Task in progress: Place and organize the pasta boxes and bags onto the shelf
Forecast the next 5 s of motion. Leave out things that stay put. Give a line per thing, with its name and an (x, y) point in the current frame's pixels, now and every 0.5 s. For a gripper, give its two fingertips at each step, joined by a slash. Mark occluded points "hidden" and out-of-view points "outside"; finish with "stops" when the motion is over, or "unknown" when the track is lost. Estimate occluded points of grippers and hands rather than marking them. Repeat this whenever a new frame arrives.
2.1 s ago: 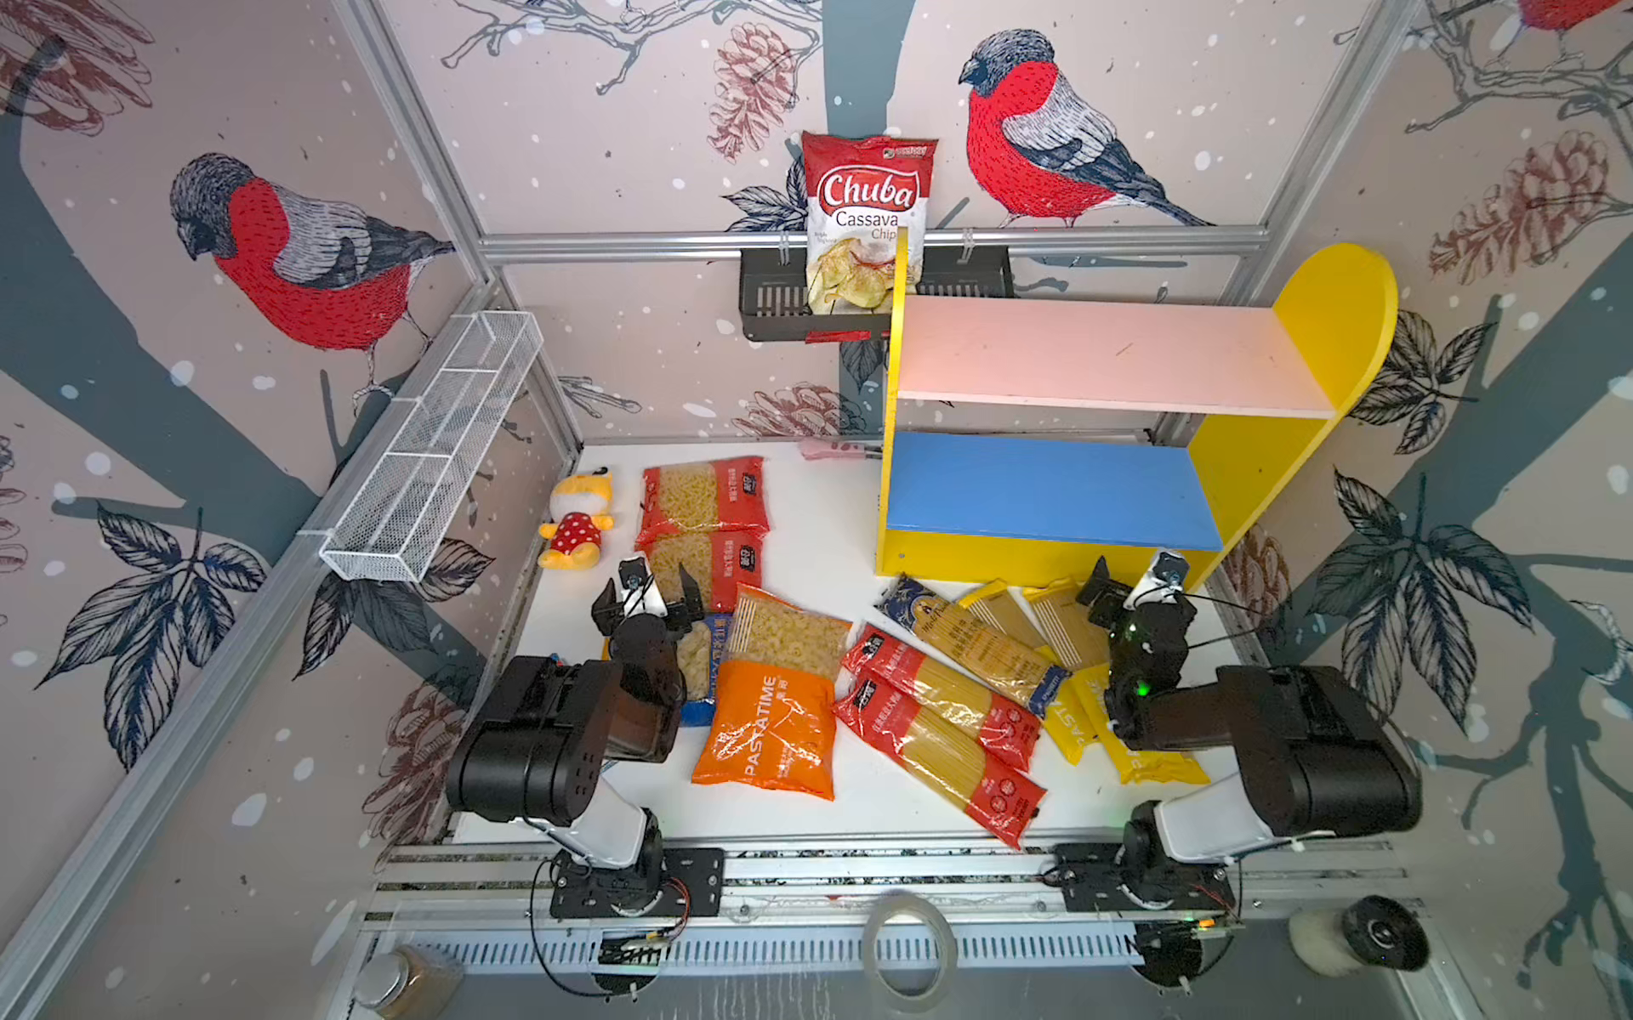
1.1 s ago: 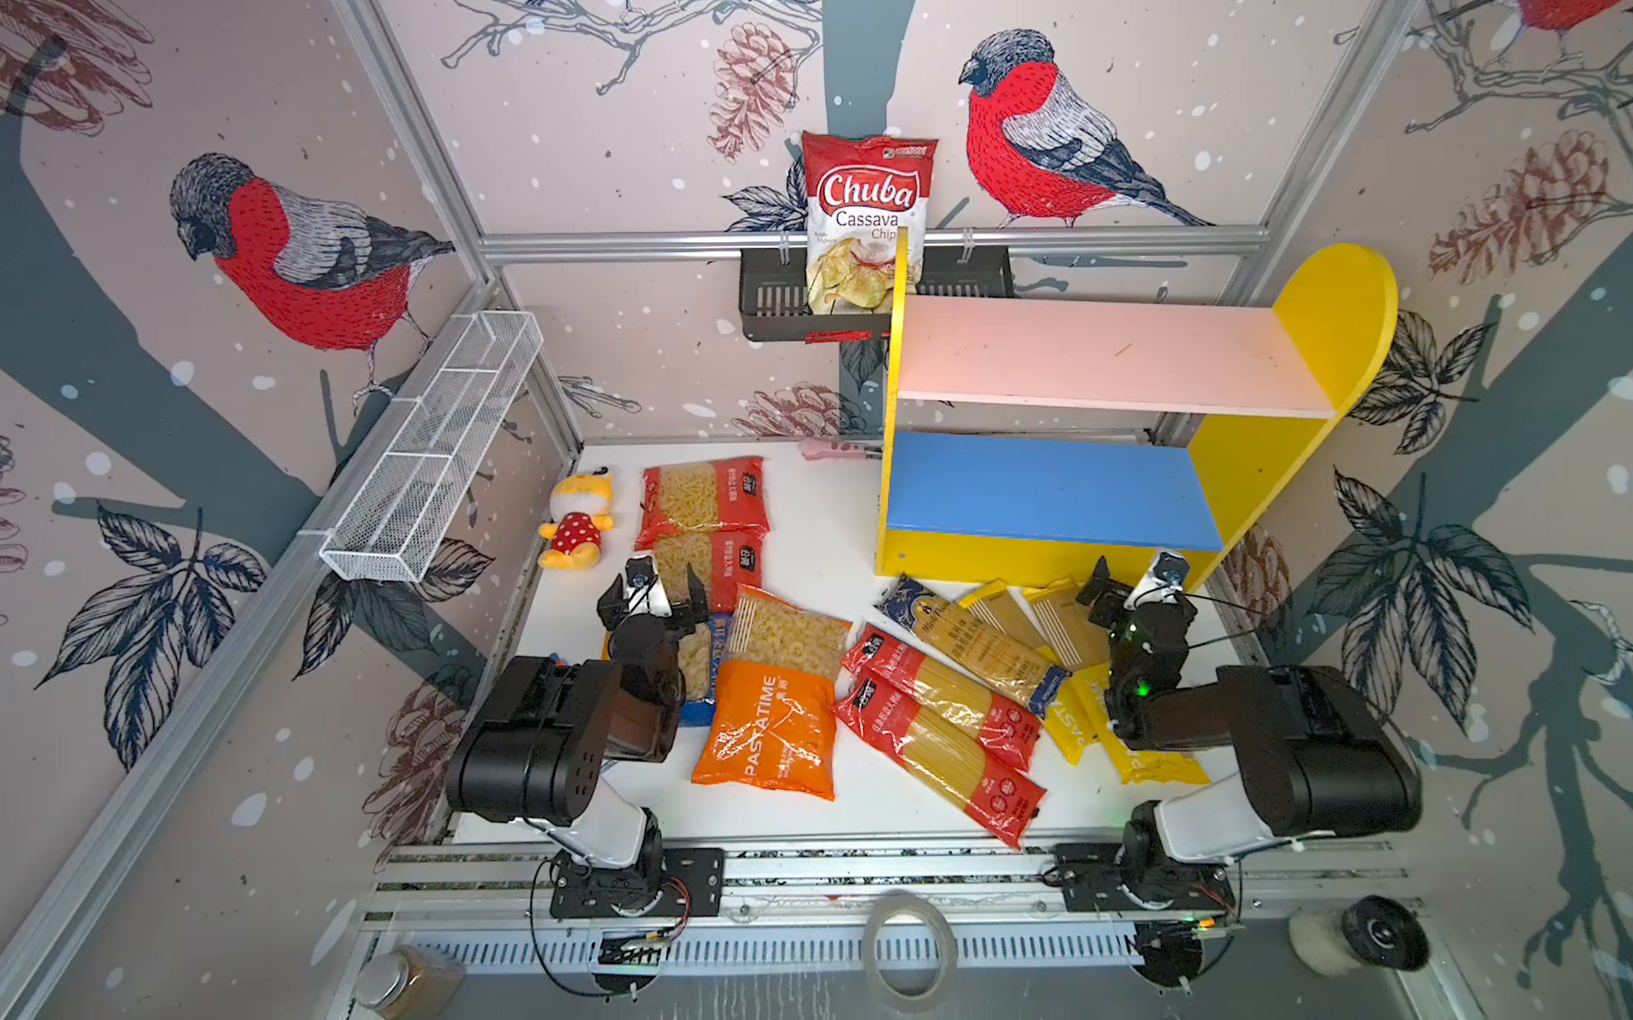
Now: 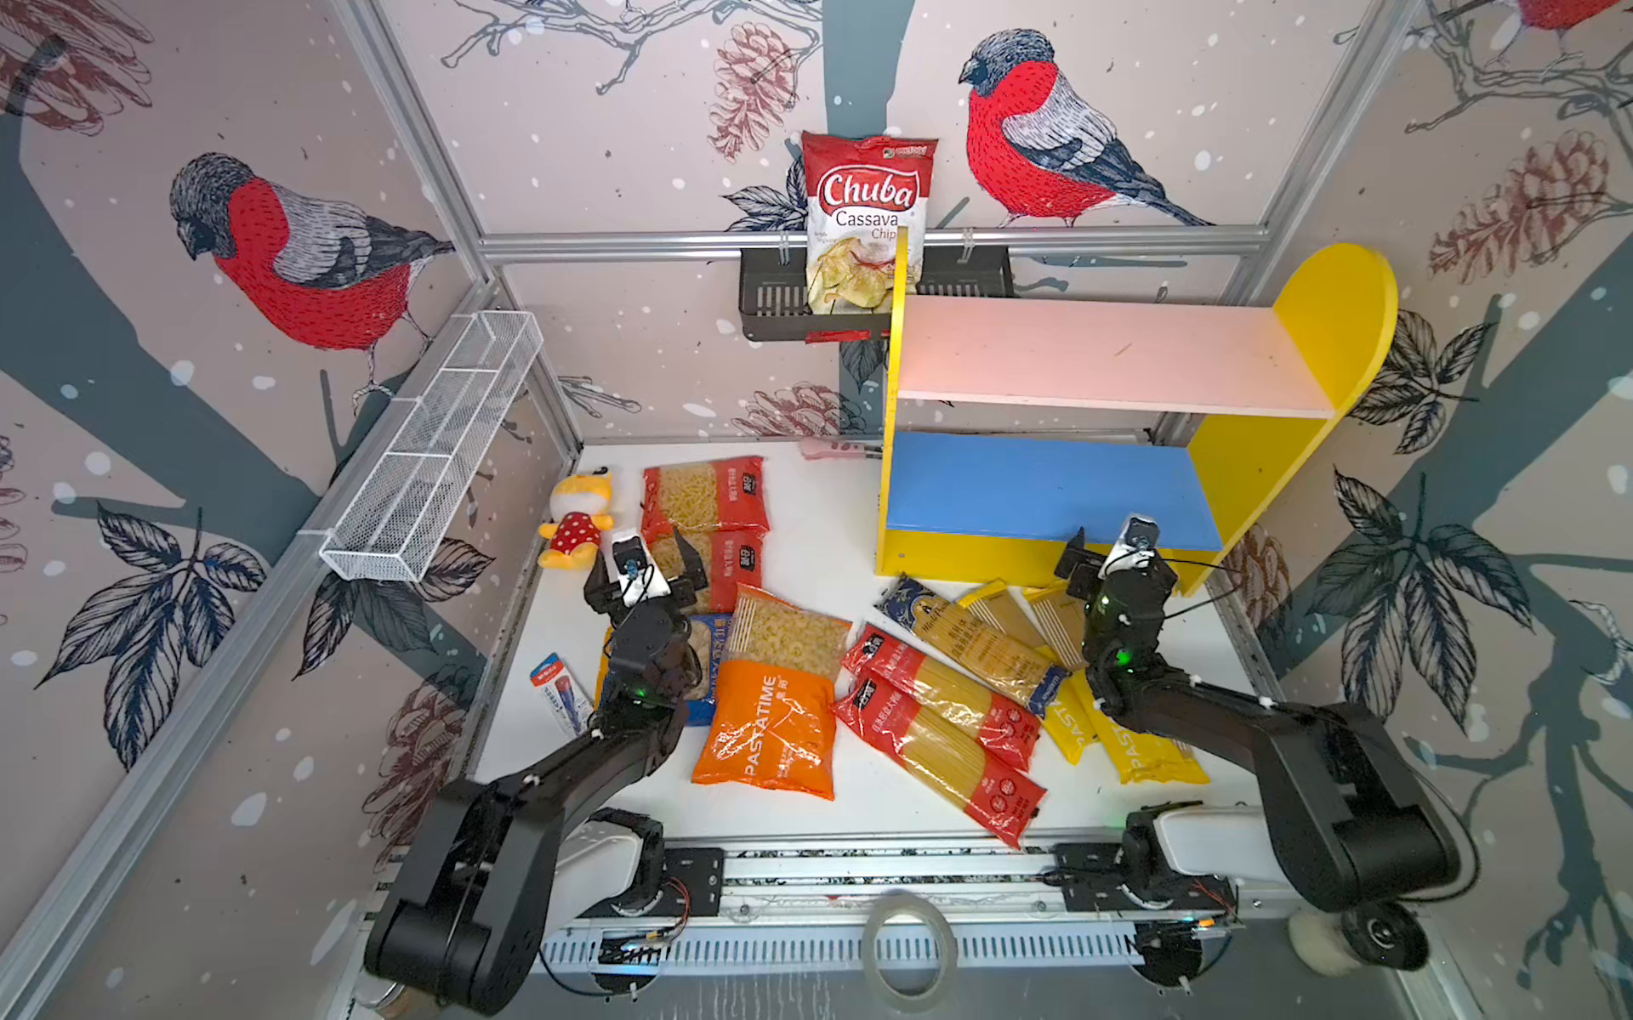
red spaghetti bag: (939, 757) (939, 757) (939, 757) (939, 757) (940, 745) (941, 731) (953, 708) (976, 682) (976, 683) (971, 673) (974, 642)
robot's left gripper: (604, 552)/(672, 531) (601, 542)/(649, 513) (781, 578)/(834, 575) (823, 614)/(871, 618) (809, 610)/(858, 612) (806, 600)/(855, 602) (805, 578)/(858, 580) (883, 594)/(927, 604) (921, 654)/(947, 658) (931, 659)/(948, 661) (901, 584)/(927, 590)
robot's right gripper: (1083, 531)/(1149, 551) (1070, 518)/(1115, 545) (935, 610)/(986, 607) (921, 678)/(953, 668) (897, 725)/(926, 705) (881, 714)/(894, 704) (926, 649)/(932, 647) (996, 618)/(1022, 628) (985, 679)/(1004, 688) (977, 669)/(980, 670) (979, 637)/(981, 637)

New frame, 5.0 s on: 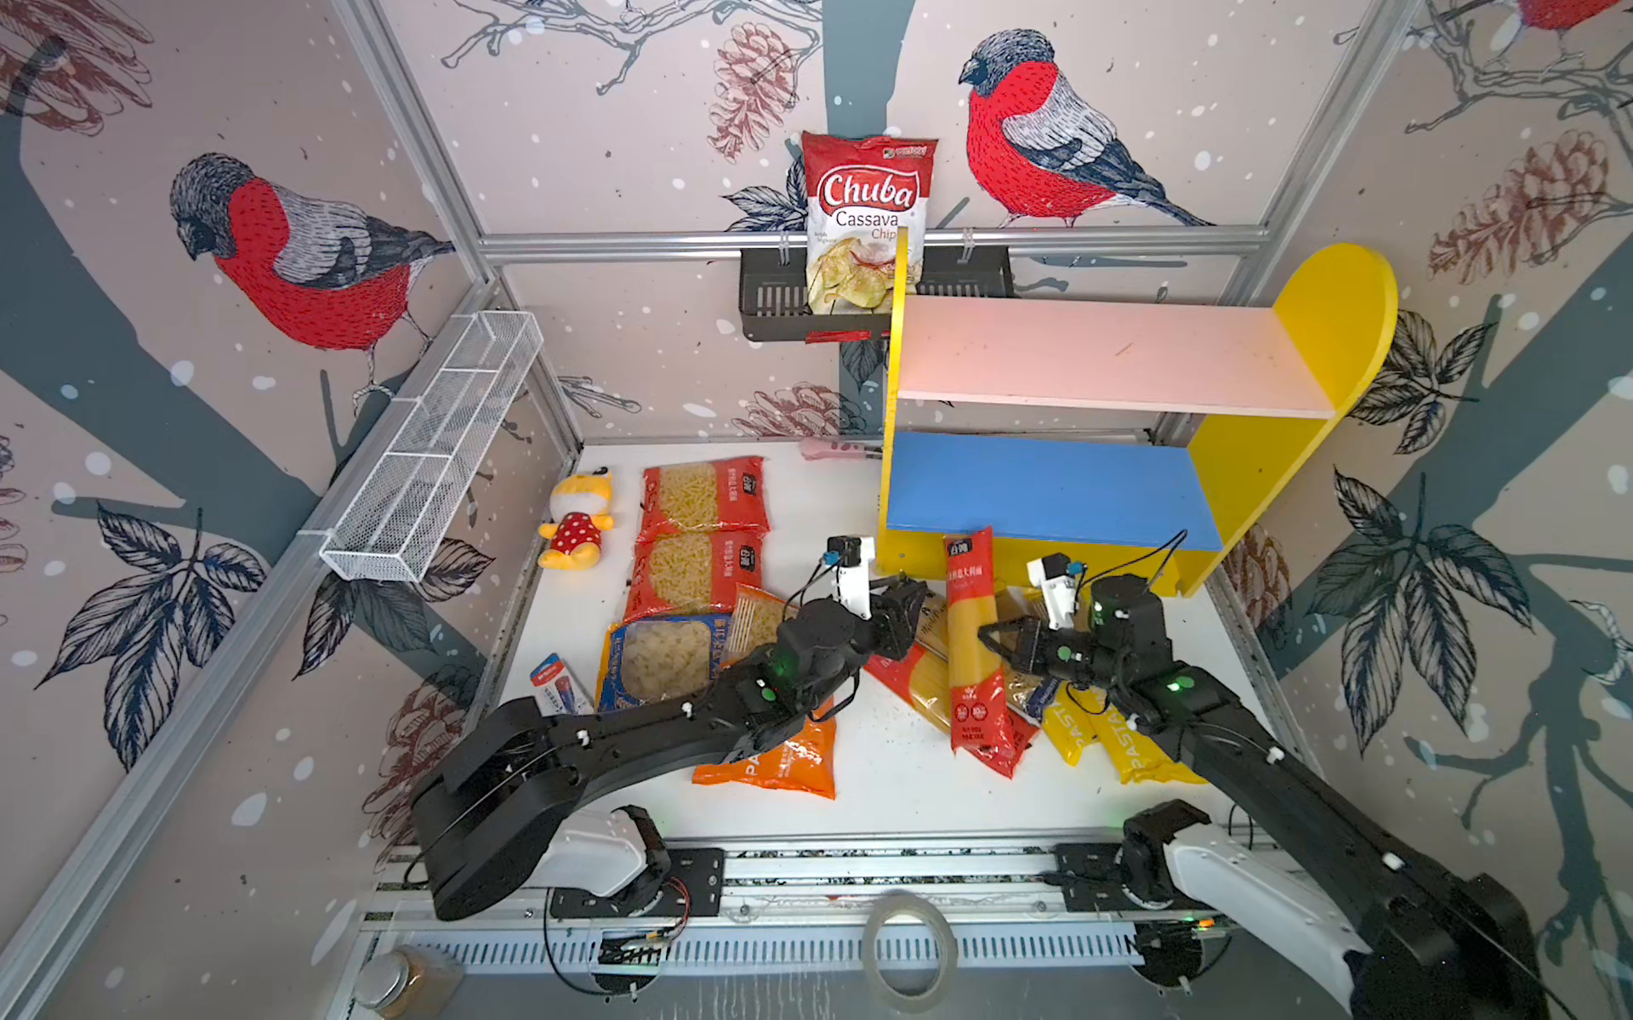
red spaghetti bag: (975, 640) (977, 546) (982, 378) (962, 325) (954, 339) (953, 339) (949, 336) (939, 332) stops
robot's left gripper: (897, 580)/(924, 585) (860, 494)/(910, 507) (849, 411)/(900, 422) (888, 403)/(923, 399) (891, 405)/(919, 398) (889, 460)/(927, 462) (894, 468)/(934, 475) (885, 468)/(925, 476) (880, 473)/(920, 481) (879, 493)/(921, 503) (885, 593)/(931, 610)
robot's right gripper: (979, 631)/(981, 632) (989, 544)/(990, 543) (995, 379)/(996, 379) (976, 311)/(977, 312) (988, 320)/(1004, 337) (969, 384)/(984, 406) (950, 388)/(954, 398) (949, 387)/(950, 391) (929, 398)/(933, 412) (970, 418)/(977, 435) (965, 598)/(986, 611)

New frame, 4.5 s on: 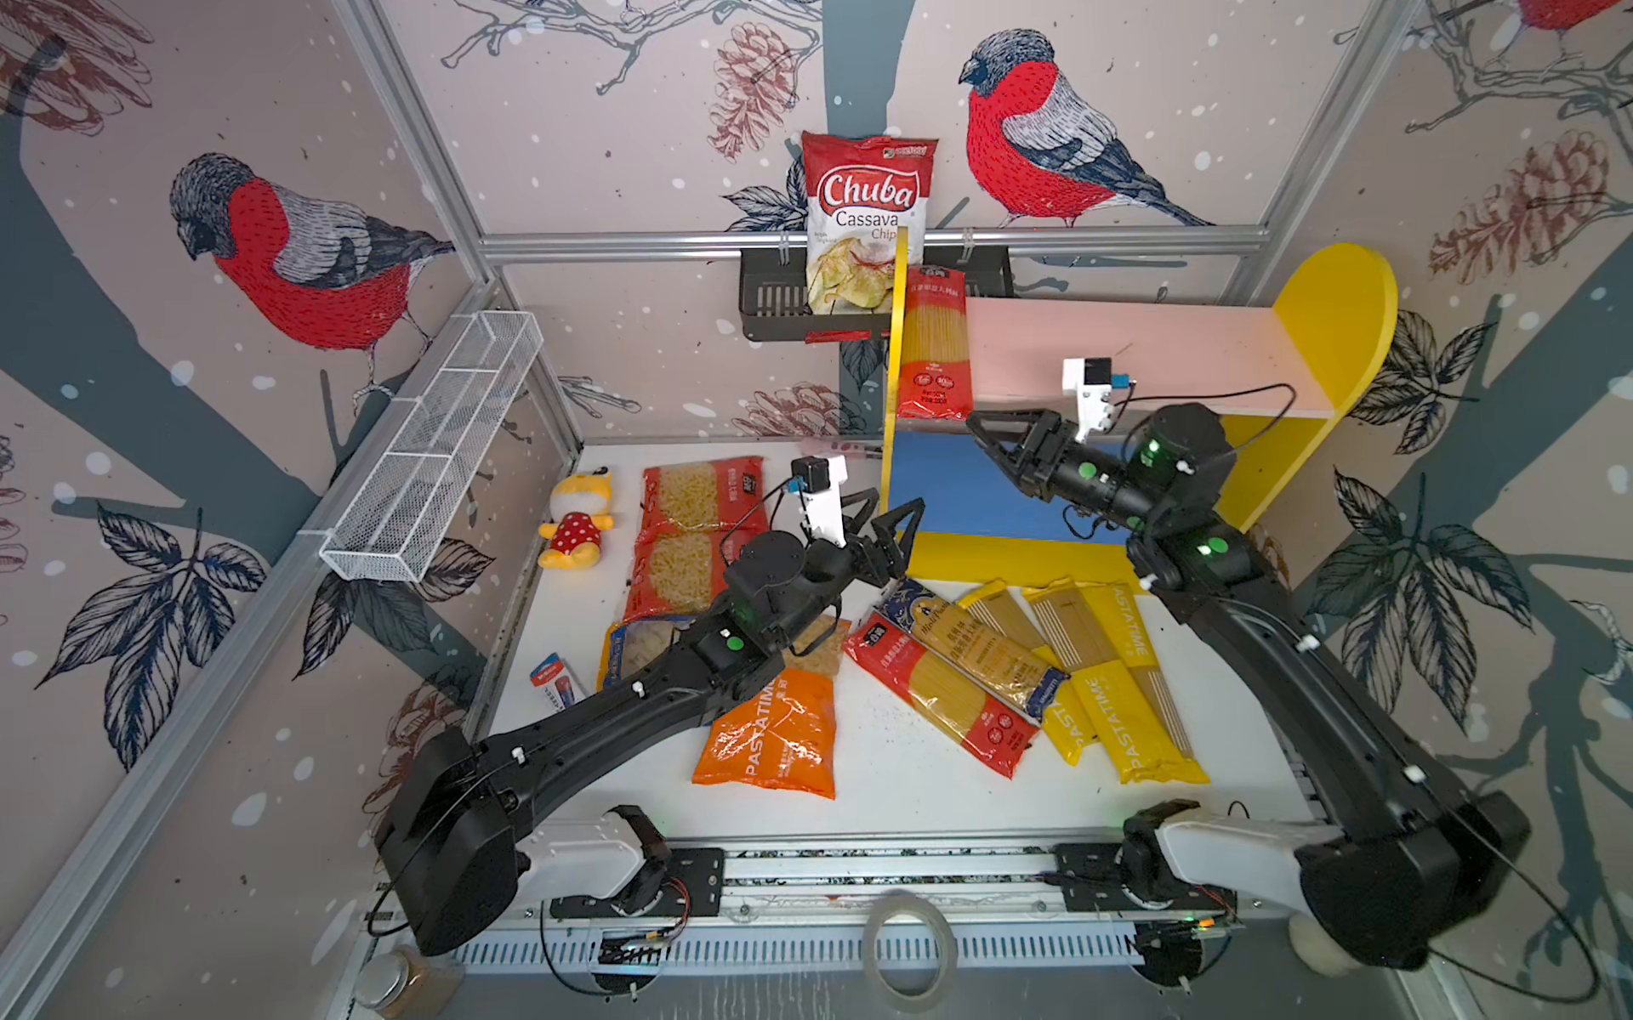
red spaghetti bag: (942, 694) (942, 694) (940, 694) (931, 697) (919, 711) (912, 704) (930, 687) (967, 668) (962, 676) (965, 676) (962, 661)
robot's left gripper: (879, 493)/(921, 503) (885, 593)/(931, 610) (886, 644)/(933, 659) (852, 687)/(896, 683) (851, 703)/(887, 694) (865, 692)/(895, 686) (868, 657)/(907, 656) (923, 653)/(954, 660) (936, 695)/(953, 697) (943, 700)/(949, 700) (931, 661)/(946, 663)
robot's right gripper: (970, 418)/(977, 435) (965, 598)/(986, 611) (944, 686)/(977, 691) (926, 708)/(959, 711) (929, 689)/(959, 693) (902, 693)/(906, 693) (959, 635)/(962, 636) (996, 642)/(1019, 654) (975, 700)/(1000, 710) (964, 704)/(979, 710) (968, 689)/(973, 690)

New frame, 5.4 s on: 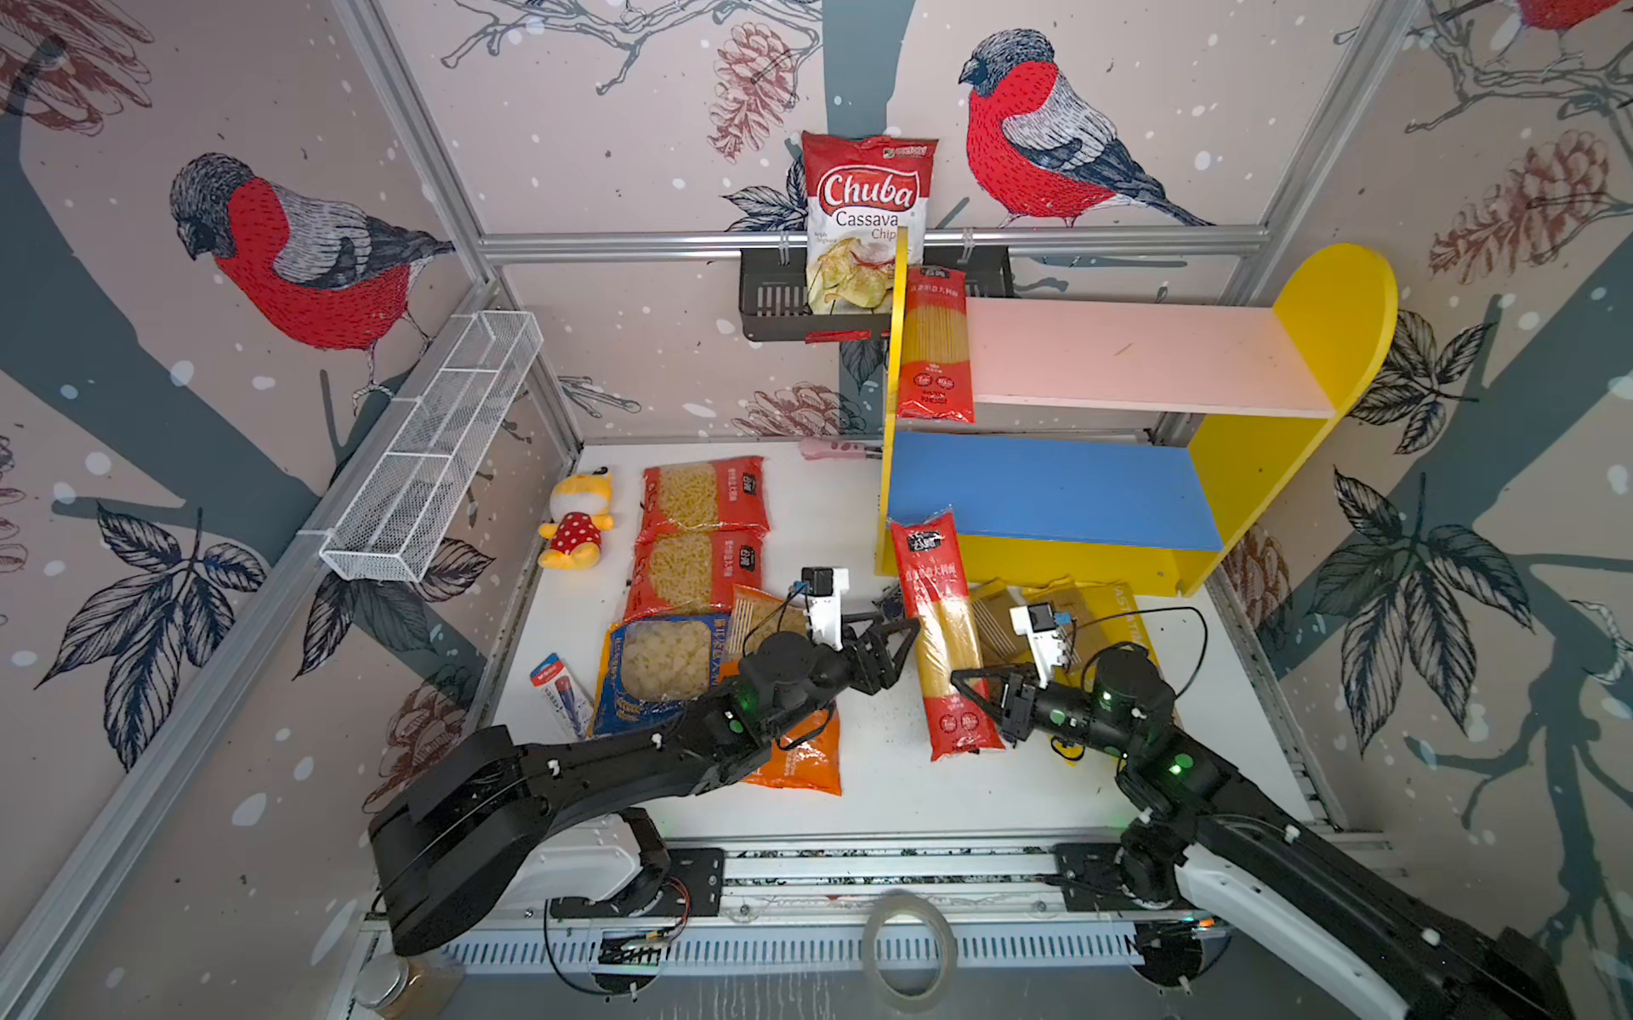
red spaghetti bag: (944, 632) (898, 620) (890, 604) (894, 590) (899, 565) (928, 484) (990, 354) (1023, 311) (1008, 319) (1008, 342) (1008, 342)
robot's left gripper: (883, 615)/(916, 622) (878, 594)/(901, 604) (883, 583)/(891, 589) (894, 573)/(900, 579) (892, 548)/(898, 554) (910, 492)/(917, 500) (898, 476)/(924, 502) (888, 529)/(915, 552) (894, 547)/(923, 574) (906, 558)/(937, 586) (914, 561)/(944, 589)
robot's right gripper: (953, 676)/(956, 674) (914, 665)/(916, 661) (909, 650)/(911, 645) (912, 643)/(916, 632) (909, 665)/(912, 643) (922, 611)/(923, 603) (964, 470)/(969, 467) (994, 392)/(1000, 397) (993, 386)/(997, 393) (1010, 403)/(1022, 420) (1002, 399)/(1009, 414)

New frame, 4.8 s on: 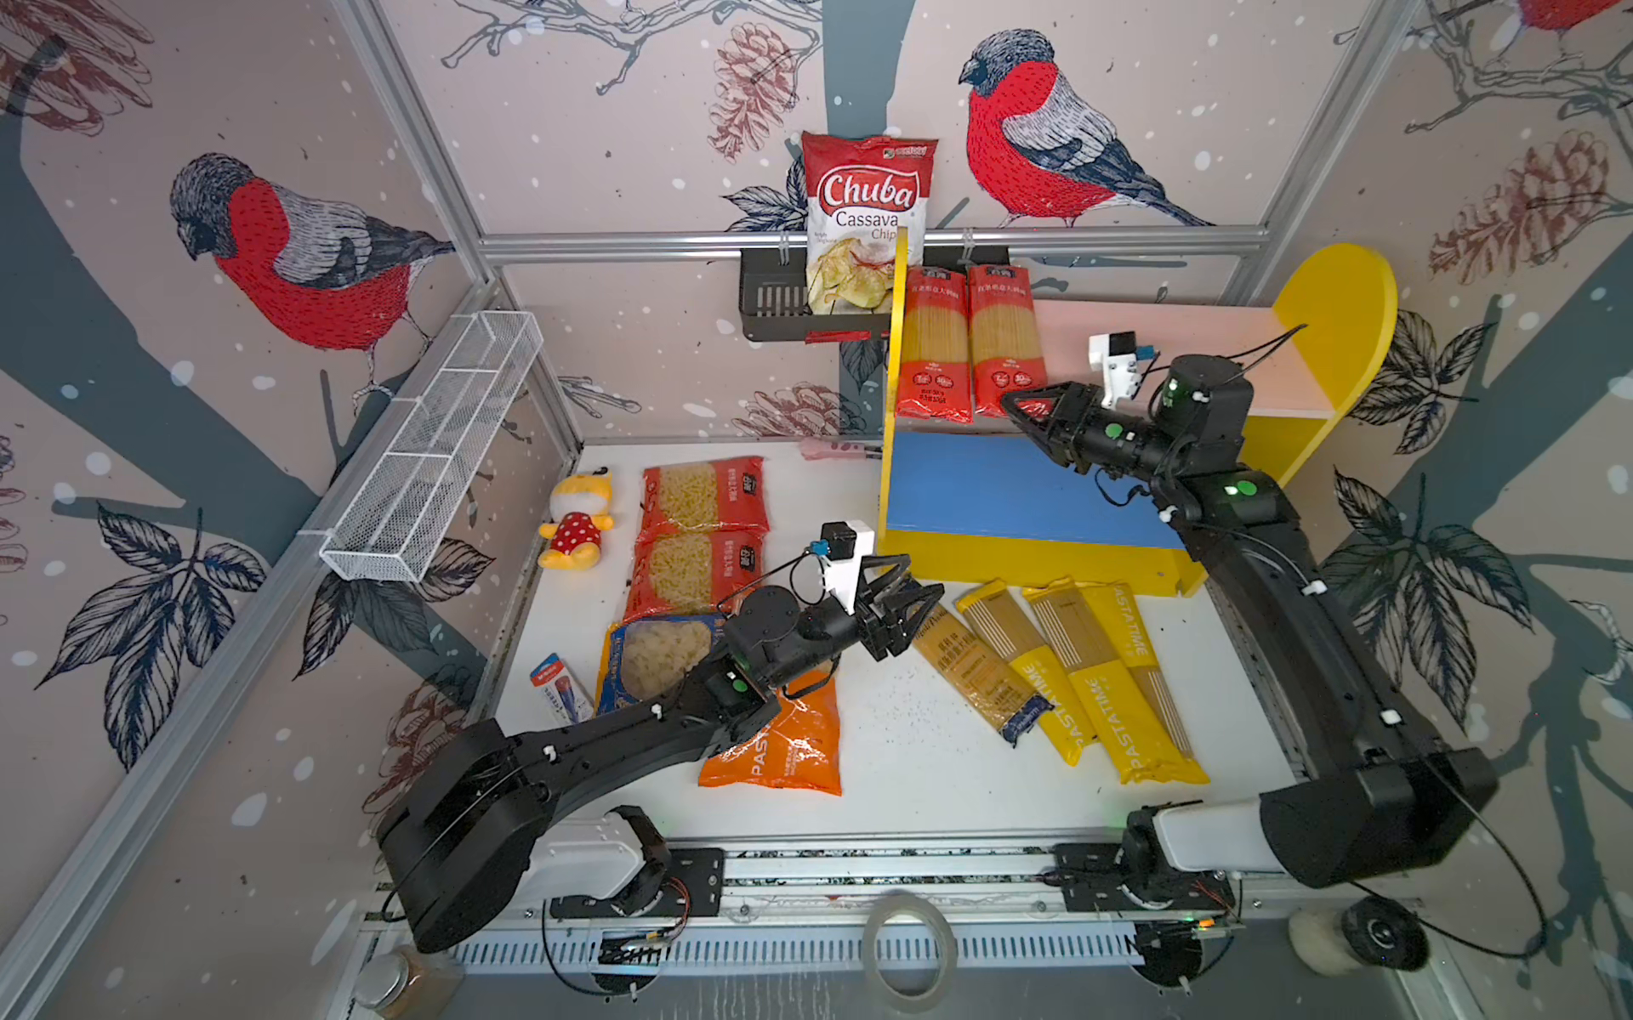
blue and yellow spaghetti bag: (962, 660) (962, 660) (962, 660) (962, 660) (950, 662) (934, 664) (919, 665) (916, 664) (932, 647) (918, 620) (898, 618)
robot's left gripper: (910, 559)/(941, 587) (912, 561)/(944, 587) (899, 608)/(936, 632) (890, 624)/(929, 642) (885, 648)/(923, 657) (862, 643)/(900, 646) (874, 657)/(909, 660) (851, 628)/(888, 631) (815, 616)/(858, 617) (859, 598)/(897, 607) (885, 581)/(910, 598)
robot's right gripper: (1003, 398)/(1010, 411) (1018, 428)/(1029, 444) (951, 597)/(975, 598) (992, 603)/(1021, 614) (974, 655)/(1006, 665) (950, 663)/(979, 678) (921, 664)/(939, 671) (913, 661)/(918, 662) (937, 657)/(941, 657) (922, 628)/(925, 626) (907, 637)/(909, 634)

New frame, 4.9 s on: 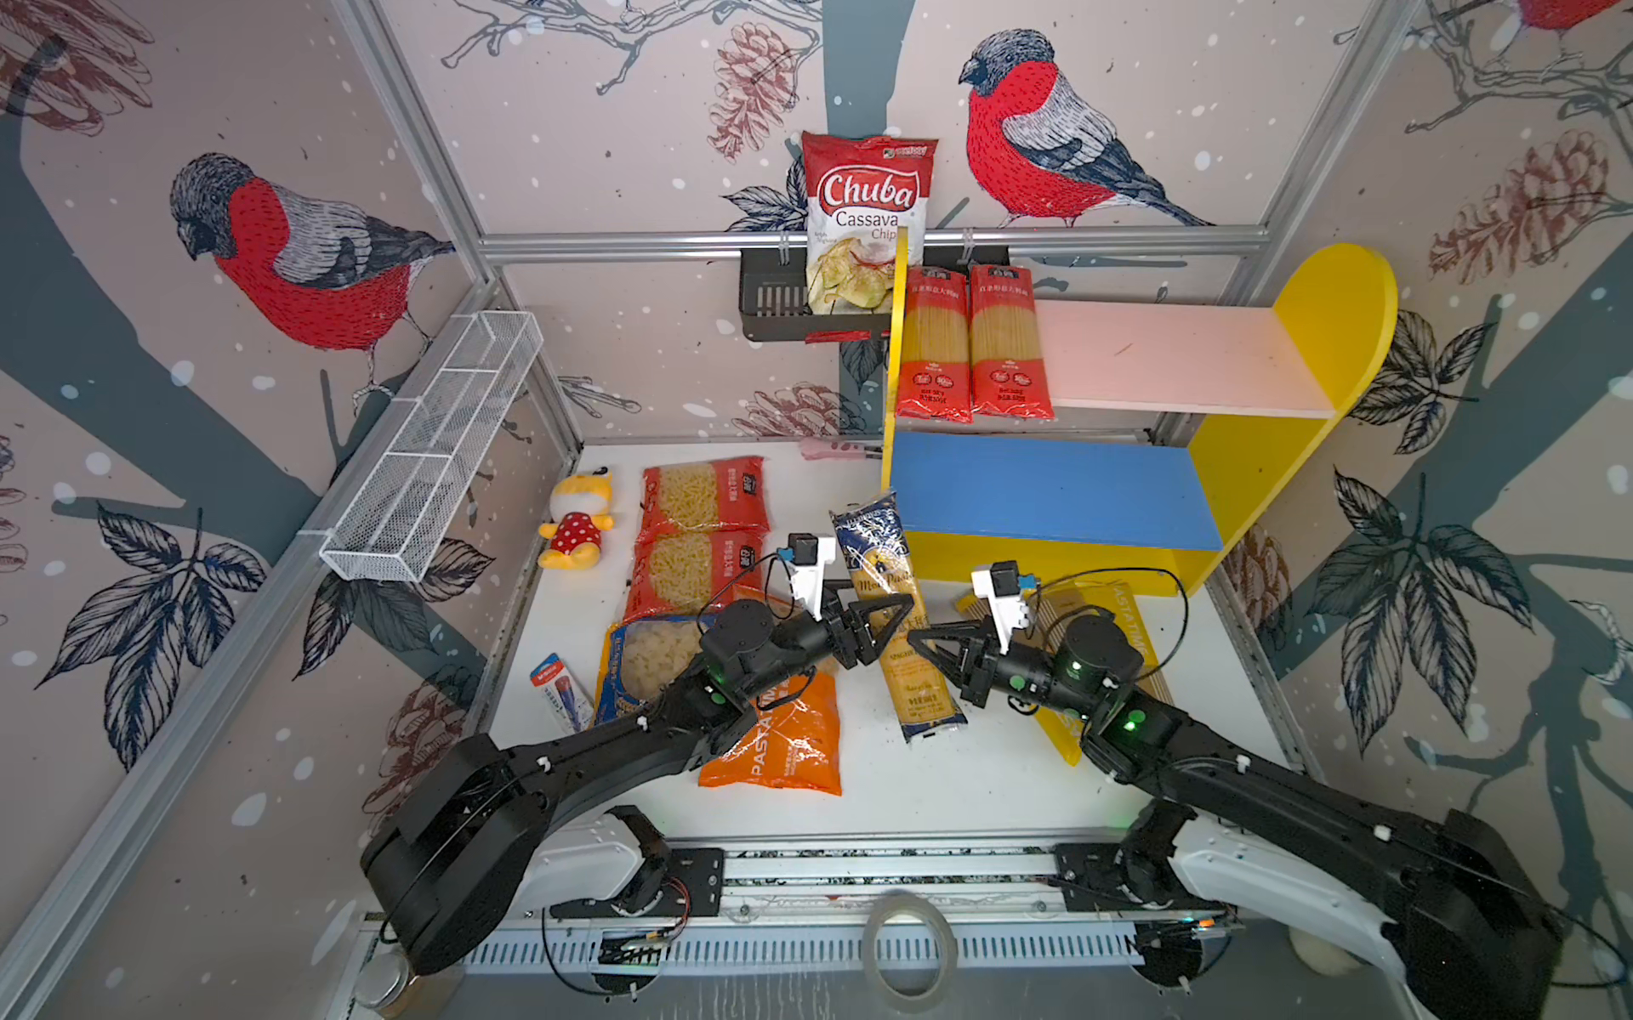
blue and yellow spaghetti bag: (898, 617) (894, 622) (893, 622) (872, 596) (845, 559) (851, 548) (860, 510) (868, 465) (909, 406) (993, 334) (1129, 305)
robot's left gripper: (883, 582)/(910, 599) (899, 583)/(909, 592) (899, 584)/(908, 593) (881, 577)/(889, 584) (849, 521)/(857, 527) (854, 509)/(861, 514) (855, 480)/(861, 485) (848, 447)/(866, 463) (866, 449)/(885, 474) (880, 461)/(904, 488) (890, 534)/(924, 554)
robot's right gripper: (910, 635)/(911, 632) (905, 646)/(906, 642) (905, 644)/(906, 640) (898, 629)/(907, 612) (889, 654)/(903, 634) (880, 650)/(894, 631) (886, 617)/(890, 609) (904, 576)/(907, 567) (935, 523)/(939, 514) (1014, 442)/(1018, 438) (1121, 374)/(1125, 382)

